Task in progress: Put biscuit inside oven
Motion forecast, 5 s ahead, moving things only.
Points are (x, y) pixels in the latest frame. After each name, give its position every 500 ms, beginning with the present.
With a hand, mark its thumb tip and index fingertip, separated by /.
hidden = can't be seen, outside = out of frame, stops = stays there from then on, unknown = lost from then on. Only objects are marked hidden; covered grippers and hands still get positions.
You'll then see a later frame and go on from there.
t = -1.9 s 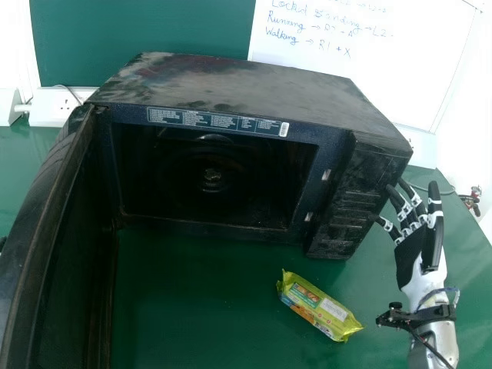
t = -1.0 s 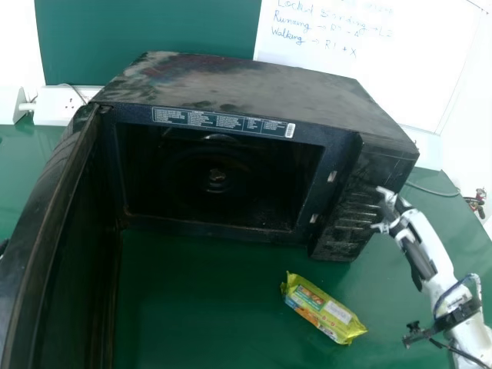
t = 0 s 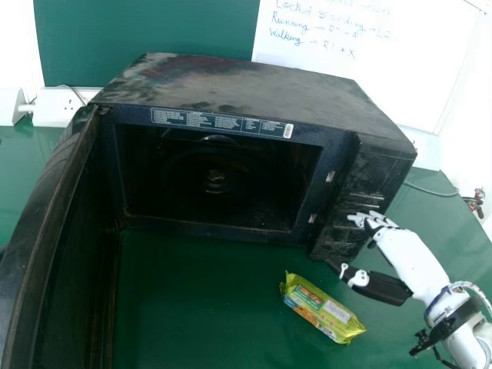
right robot hand: (327, 261)/(337, 220) (322, 284)/(332, 241) (310, 310)/(321, 267) (310, 314)/(320, 274) (313, 308)/(325, 273) (312, 306)/(324, 273) (307, 307)/(319, 274) (305, 304)/(318, 274) (304, 305)/(318, 276) (302, 314)/(315, 281) (300, 322)/(312, 287)

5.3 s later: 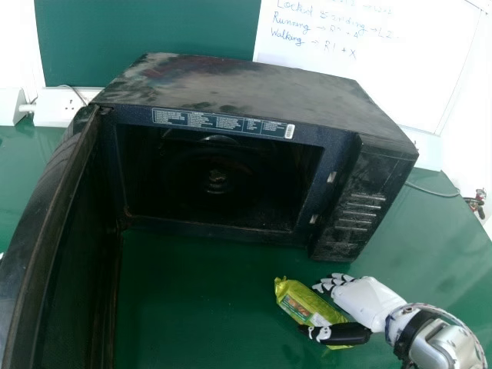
green biscuit packet: (314, 312) (313, 312) (311, 313) (308, 315) (307, 319) (309, 321) (309, 315) (306, 298) (308, 284) (309, 271) (292, 254)
right robot hand: (298, 327)/(311, 290) (296, 327)/(309, 289) (296, 332)/(309, 293) (296, 335)/(310, 298) (294, 327)/(312, 302) (293, 321)/(315, 301) (293, 315)/(315, 295) (296, 289)/(311, 272) (302, 268)/(312, 258) (307, 249)/(312, 249) (290, 231)/(297, 232)

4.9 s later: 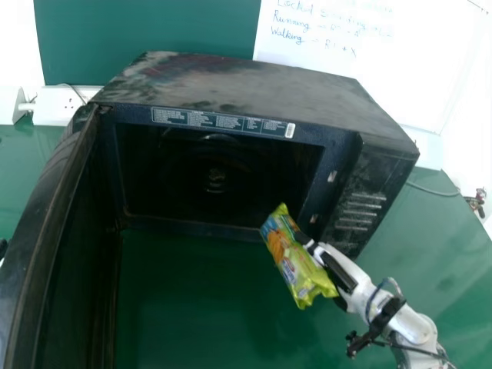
green biscuit packet: (297, 257) (274, 243) (256, 221) (248, 206) (242, 191) (234, 181) (228, 177) (228, 170) (230, 163) stops
right robot hand: (295, 234)/(301, 234) (271, 219)/(280, 220) (254, 197)/(262, 200) (244, 183)/(254, 187) (238, 167)/(248, 172) (231, 158)/(241, 162) (225, 155)/(236, 159) (225, 149)/(237, 154) (227, 142)/(240, 148) (227, 141)/(240, 146) (224, 145)/(239, 148)

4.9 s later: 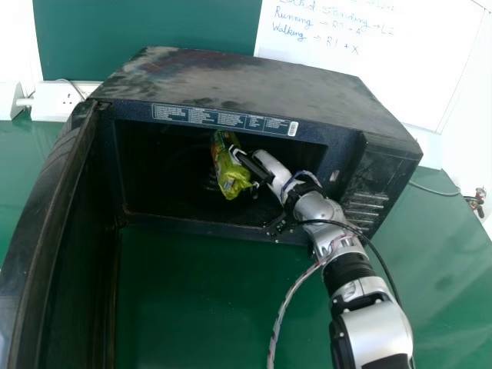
green biscuit packet: (230, 164) (228, 169) (227, 175) (210, 179) (203, 181) (205, 182) (210, 182) (210, 182) (202, 183) stops
black microwave oven door: (65, 258) (65, 258) (65, 258) (66, 258) (67, 258) (69, 258) (75, 258) (75, 258) (70, 259) stops
right robot hand: (224, 143)/(239, 147) (220, 151)/(238, 154) (214, 161)/(234, 159) (212, 163)/(230, 154) (212, 161)/(231, 148) (218, 158)/(236, 141) (231, 155)/(248, 138) (278, 158)/(274, 145) (354, 157)/(316, 154) (389, 171)/(339, 171) (414, 187)/(366, 187)

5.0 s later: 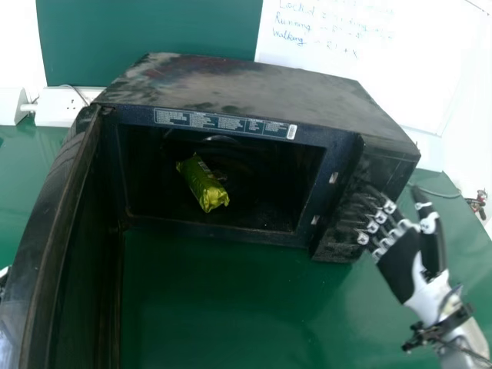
black microwave oven door: (70, 259) (71, 260) (93, 262) (109, 264) (119, 263) (127, 263) (143, 262) (166, 258) (194, 244) (211, 230) (223, 206)
left robot hand: outside outside (31, 367)/(59, 301) (40, 367)/(74, 308) (56, 367)/(93, 310) (73, 367)/(112, 311) (92, 367)/(130, 306) (111, 367)/(148, 293) (129, 367)/(163, 270) (141, 341)/(176, 248) (159, 314)/(198, 232)
right robot hand: (414, 187)/(366, 187) (433, 189)/(395, 187) (444, 187)/(402, 187) (443, 188)/(401, 189) (441, 186)/(397, 188) (441, 183)/(394, 186) (439, 182)/(391, 185) (442, 182)/(390, 184) (440, 183)/(390, 185) (435, 183)/(390, 184) (429, 186)/(390, 185)

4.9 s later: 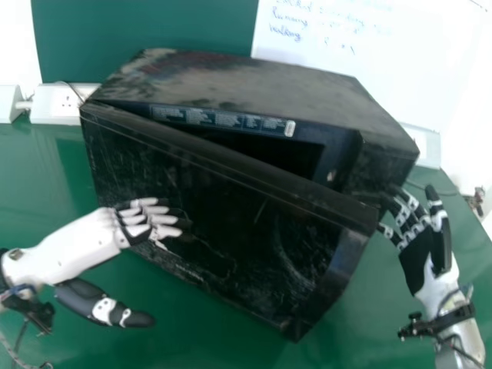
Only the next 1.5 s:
black microwave oven door: (223, 211) (222, 187) (220, 182) (219, 182)
left robot hand: (154, 321)/(191, 234) (182, 287)/(224, 225) (200, 265)/(236, 220) (184, 285)/(226, 230)

